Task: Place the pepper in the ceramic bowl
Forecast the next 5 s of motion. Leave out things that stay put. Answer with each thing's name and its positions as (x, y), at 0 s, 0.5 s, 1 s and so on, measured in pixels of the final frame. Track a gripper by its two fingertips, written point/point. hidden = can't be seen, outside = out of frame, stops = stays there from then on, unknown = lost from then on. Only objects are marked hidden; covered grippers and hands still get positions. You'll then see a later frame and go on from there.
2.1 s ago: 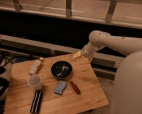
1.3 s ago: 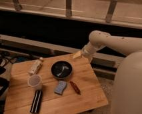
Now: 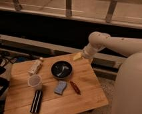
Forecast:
robot's right gripper: (74, 61)/(88, 63) (74, 64)/(88, 65) (73, 67)/(87, 66) (71, 72)/(86, 70) (71, 75)/(85, 73) (70, 80)/(84, 78) (69, 83)/(83, 80) (68, 85)/(82, 82) (68, 86)/(82, 83) (68, 87)/(81, 82) (72, 87)/(78, 85)

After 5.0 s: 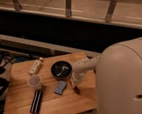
red chili pepper: (75, 88) (75, 88) (75, 88) (75, 88) (75, 88) (75, 88) (75, 88) (76, 88) (76, 88) (76, 86) (76, 84)
robot's right gripper: (72, 87)/(78, 85) (73, 85)/(76, 84) (71, 84)/(79, 81) (68, 86)/(81, 82) (68, 86)/(81, 82) (68, 87)/(81, 84) (70, 87)/(80, 85) (74, 87)/(77, 86) (73, 87)/(77, 86) (74, 85)/(76, 84) (75, 82)/(75, 82)

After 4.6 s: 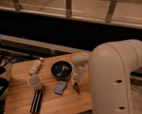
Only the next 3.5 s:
red chili pepper: (76, 86) (76, 84) (76, 80) (75, 74) (70, 70) (68, 69) (67, 70) (66, 71)
robot's right gripper: (74, 85)/(75, 84) (75, 82)/(75, 82) (74, 78)/(75, 78) (73, 72)/(74, 72) (69, 69)/(69, 69) (65, 69)/(66, 69) (61, 71)/(69, 68) (58, 72)/(72, 67)

